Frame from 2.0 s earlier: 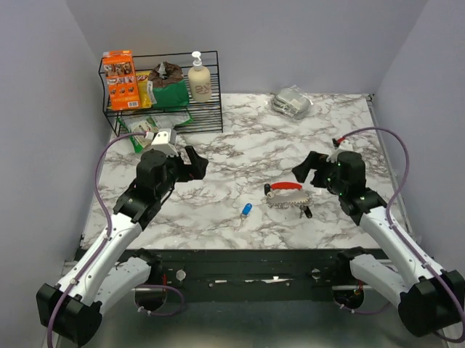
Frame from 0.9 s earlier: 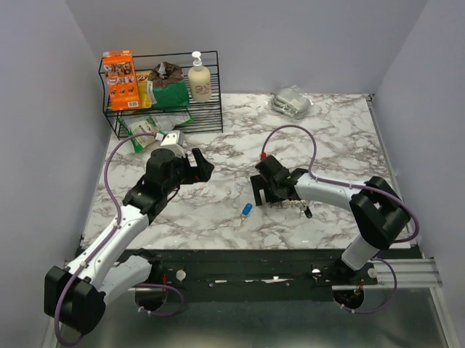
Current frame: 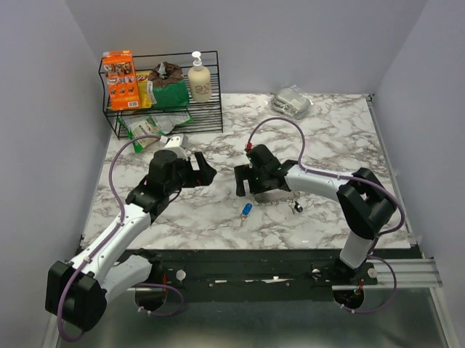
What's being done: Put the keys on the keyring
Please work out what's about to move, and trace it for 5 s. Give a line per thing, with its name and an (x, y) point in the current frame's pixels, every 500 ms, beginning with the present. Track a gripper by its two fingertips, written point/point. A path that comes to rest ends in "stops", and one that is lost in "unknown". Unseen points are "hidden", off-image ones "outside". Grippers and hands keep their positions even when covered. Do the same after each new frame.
key with black tag: (296, 207) (296, 207) (296, 207) (294, 209) (289, 213) (286, 215) stops
robot's left gripper: (195, 171)/(215, 170) (207, 178)/(225, 178) (225, 192)/(242, 191) (247, 193)/(263, 190) (255, 191)/(271, 189) (251, 182)/(269, 182) (237, 185)/(256, 188) (233, 190)/(251, 192) (232, 192)/(248, 194) (238, 191)/(247, 192) (241, 194)/(247, 194)
robot's right gripper: (238, 193)/(258, 189) (264, 171)/(285, 172) (280, 181)/(301, 186) (278, 190)/(297, 194) (276, 198)/(295, 201) (279, 200)/(298, 203) (281, 195)/(300, 197) (286, 195)/(303, 197) (281, 199)/(299, 200) (275, 201)/(293, 200) (273, 203)/(291, 201)

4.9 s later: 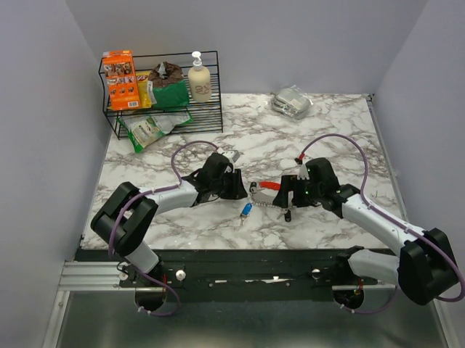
robot's left gripper: (240, 194)/(247, 194) (245, 195)/(251, 195) (248, 198)/(254, 199) (248, 202)/(253, 202) (250, 199)/(254, 199) (252, 199)/(256, 199) (253, 199)/(253, 199) (255, 188)/(255, 188) (266, 194)/(266, 194) (263, 200)/(263, 200) (261, 198)/(261, 198)
robot's right gripper: (274, 202)/(291, 201) (273, 202)/(290, 201) (272, 203)/(290, 202) (272, 204)/(290, 202) (272, 204)/(290, 202) (273, 206)/(290, 204) (272, 206)/(290, 204) (273, 203)/(290, 200) (275, 203)/(293, 201) (284, 190)/(285, 190) (283, 196)/(283, 196)

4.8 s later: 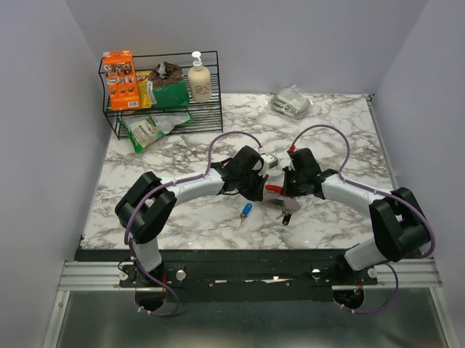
key with black tag: (286, 217) (283, 221) (280, 225) stops
robot's left gripper: (262, 199)/(262, 199) (260, 198)/(260, 198) (262, 193)/(262, 193) (253, 184)/(264, 192) (243, 178)/(254, 184) (240, 183)/(247, 185) (251, 187)/(252, 188) (254, 188)/(254, 188) (253, 193)/(253, 193) stops
robot's right gripper: (282, 193)/(282, 193) (284, 205)/(284, 205) (282, 208)/(282, 208) (282, 197)/(282, 197) (276, 194)/(281, 194) (257, 186)/(270, 185) (255, 181)/(266, 180) (255, 185)/(265, 185) (256, 188)/(263, 188) stops

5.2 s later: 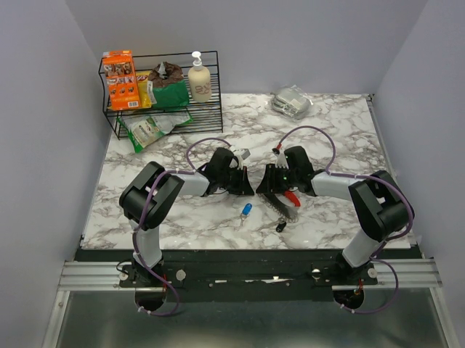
key with black tag: (280, 225) (280, 225) (284, 222) (287, 220) stops
robot's left gripper: (254, 192)/(254, 192) (254, 193)/(254, 193) (254, 193)/(254, 193) (254, 193)/(254, 193) (255, 194)/(255, 194) (253, 195)/(263, 199) (244, 191)/(259, 199) (231, 185)/(246, 190) (234, 182)/(248, 184) (256, 186)/(265, 189) (262, 189)/(269, 195)
robot's right gripper: (257, 191)/(263, 191) (257, 191)/(264, 191) (260, 191)/(264, 191) (262, 193)/(266, 193) (262, 190)/(271, 189) (265, 187)/(275, 186) (272, 191)/(282, 190) (280, 196)/(290, 195) (282, 195)/(292, 194) (277, 195)/(287, 195) (279, 193)/(287, 193)

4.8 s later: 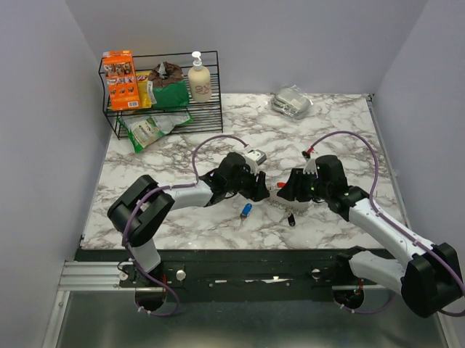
metal keyring holder with red handle: (286, 197) (286, 197) (286, 197) (287, 196) (288, 195) (278, 202) (268, 209) (269, 211) (274, 215) (275, 216) (271, 219)
key with black tag: (289, 218) (289, 218) (289, 218) (291, 218) (293, 217) (275, 224) (257, 231) (262, 236) (266, 239) (267, 232) (259, 236)
robot's left gripper: (260, 188)/(269, 194) (264, 192)/(270, 197) (264, 194)/(269, 198) (268, 195)/(268, 195) (268, 194)/(268, 194) (269, 192)/(269, 192) (269, 195)/(269, 195) (271, 197)/(271, 197) (278, 201)/(278, 201) stops
robot's right gripper: (278, 193)/(287, 193) (279, 193)/(287, 193) (279, 193)/(287, 193) (279, 195)/(287, 195) (279, 195)/(288, 195) (279, 189)/(285, 185) (281, 193)/(285, 184) (278, 197)/(282, 190) (278, 197)/(281, 192) (277, 203)/(280, 195) (277, 201)/(277, 200)

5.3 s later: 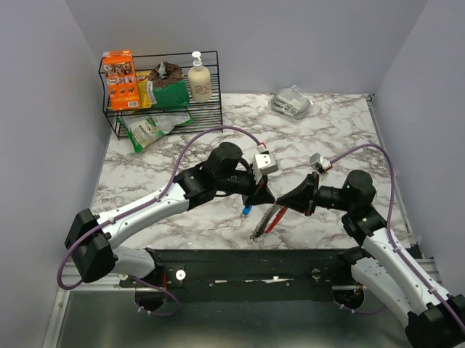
metal keyring holder with red handle: (269, 220) (272, 211) (272, 220) (271, 220) (272, 221) (273, 222) (274, 222) (273, 221) (273, 219) (272, 217) (275, 216)
key with black tag: (254, 238) (261, 218) (258, 236) (258, 235) (259, 239) (259, 241) (257, 240) (258, 241) (261, 242) (264, 243) (270, 241)
robot's left gripper: (276, 201)/(276, 201) (267, 178)/(274, 195) (267, 186)/(271, 204) (269, 195)/(269, 215) (270, 204)/(269, 215) (272, 208)/(271, 215) (275, 209)/(274, 216) (278, 208)/(277, 212) (278, 210)/(278, 210) stops
robot's right gripper: (277, 201)/(277, 201) (277, 202)/(277, 202) (278, 209)/(278, 209) (279, 211)/(279, 211) (280, 210)/(280, 210) (280, 210)/(280, 210) (280, 209)/(280, 209) (280, 209)/(280, 209) (281, 211)/(280, 206) (282, 212)/(283, 188) (281, 205)/(282, 192)

